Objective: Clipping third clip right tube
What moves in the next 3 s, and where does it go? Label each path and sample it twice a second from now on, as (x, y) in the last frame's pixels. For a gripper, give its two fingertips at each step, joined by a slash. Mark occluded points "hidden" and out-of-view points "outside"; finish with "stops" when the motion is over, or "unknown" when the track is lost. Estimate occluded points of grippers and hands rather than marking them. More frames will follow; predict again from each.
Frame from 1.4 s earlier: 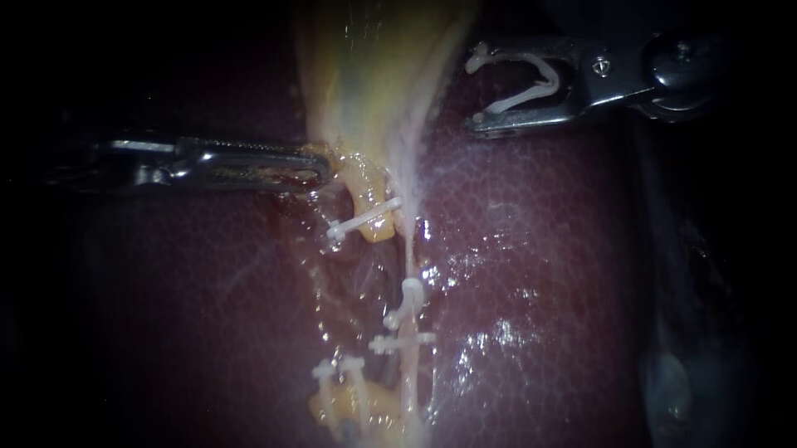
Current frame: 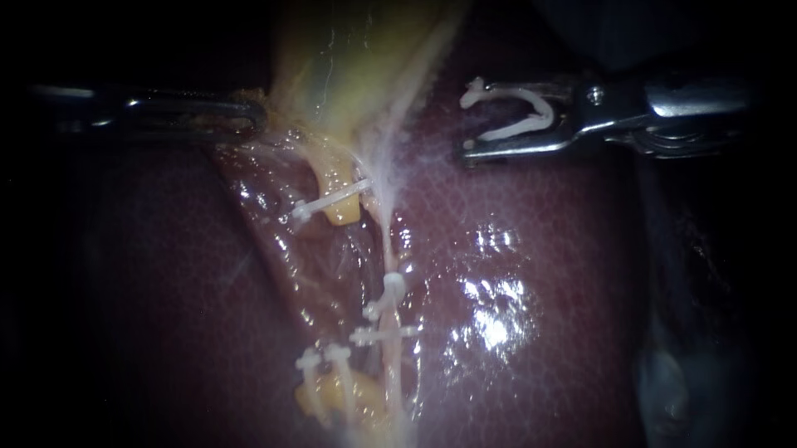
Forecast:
white surgical clip: (508, 108) (481, 153) (455, 197) (430, 233) (413, 233) (397, 234) (384, 234)
right gripper: (470, 85)/(457, 153) (444, 131)/(432, 194) (419, 178)/(406, 235) (395, 216)/(383, 267) (375, 221)/(369, 265) (356, 225)/(354, 262) (340, 229)/(342, 260)

